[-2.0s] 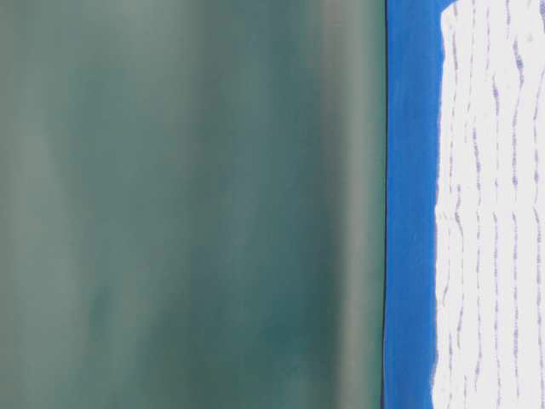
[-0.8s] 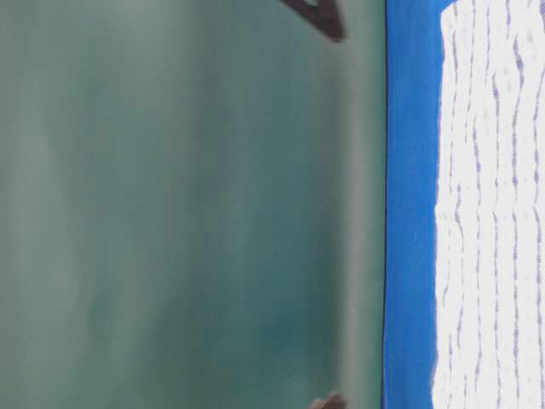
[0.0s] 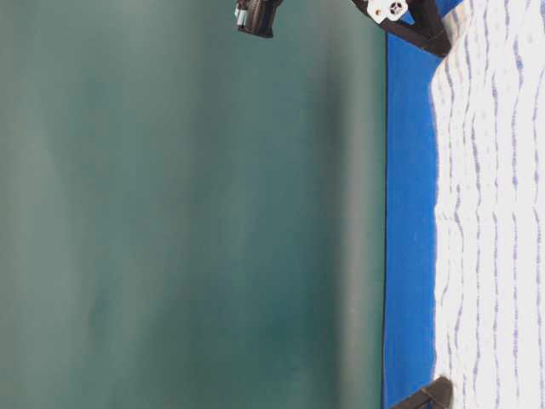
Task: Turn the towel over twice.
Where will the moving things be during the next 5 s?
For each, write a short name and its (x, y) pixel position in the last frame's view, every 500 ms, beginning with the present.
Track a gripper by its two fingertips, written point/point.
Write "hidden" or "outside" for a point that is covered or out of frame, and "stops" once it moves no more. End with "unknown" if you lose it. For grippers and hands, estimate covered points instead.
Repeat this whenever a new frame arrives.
white and blue striped towel: (494, 206) (477, 212) (461, 218) (417, 217) (338, 210) (295, 215) (340, 208) (440, 201) (469, 202) (479, 205) (490, 207)
left gripper: (448, 382)/(443, 379) (394, 366)/(389, 362) (340, 350)/(335, 346) (268, 334)/(263, 330) (180, 330)/(174, 325) (157, 368)/(150, 364) (201, 407)/(195, 405) outside outside outside outside
right gripper: (443, 56)/(449, 49) (398, 64)/(403, 58) (352, 73)/(357, 67) (283, 82)/(288, 77) (191, 86)/(195, 81) (160, 61)/(165, 55) (188, 27)/(194, 20) outside outside outside outside

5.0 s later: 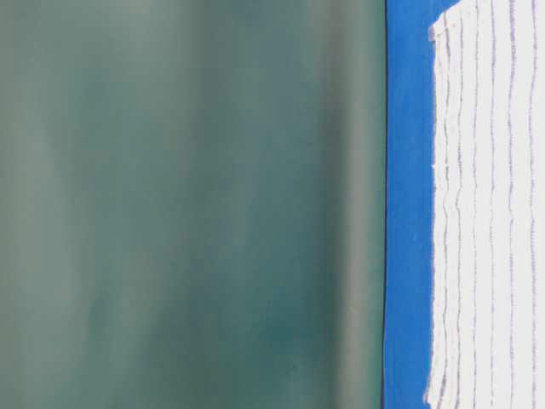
white and blue striped towel: (490, 207) (490, 207) (490, 207) (490, 207) (490, 207) (488, 208) (460, 213) (393, 208) (351, 207) (335, 210) (343, 212)
left gripper: outside outside outside (425, 395)/(417, 388) (450, 400)/(443, 393) (444, 398)/(439, 392) (374, 375)/(369, 370) (286, 352)/(281, 347) (245, 356)/(240, 351) (235, 374)/(228, 369) (227, 389)/(219, 383)
right gripper: outside (316, 5)/(321, 2) (350, 16)/(356, 11) (405, 33)/(412, 25) (437, 52)/(442, 45) (436, 55)/(441, 48) (373, 59)/(377, 52) (277, 66)/(281, 60) (232, 58)/(237, 51) (224, 38)/(230, 31) (218, 23)/(225, 16)

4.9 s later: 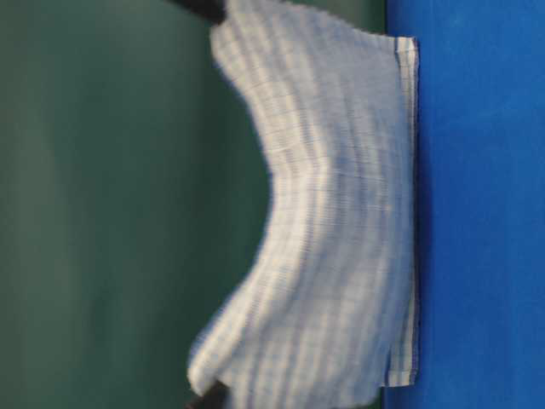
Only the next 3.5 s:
white and blue striped towel: (323, 213) (408, 210) (491, 206) stops

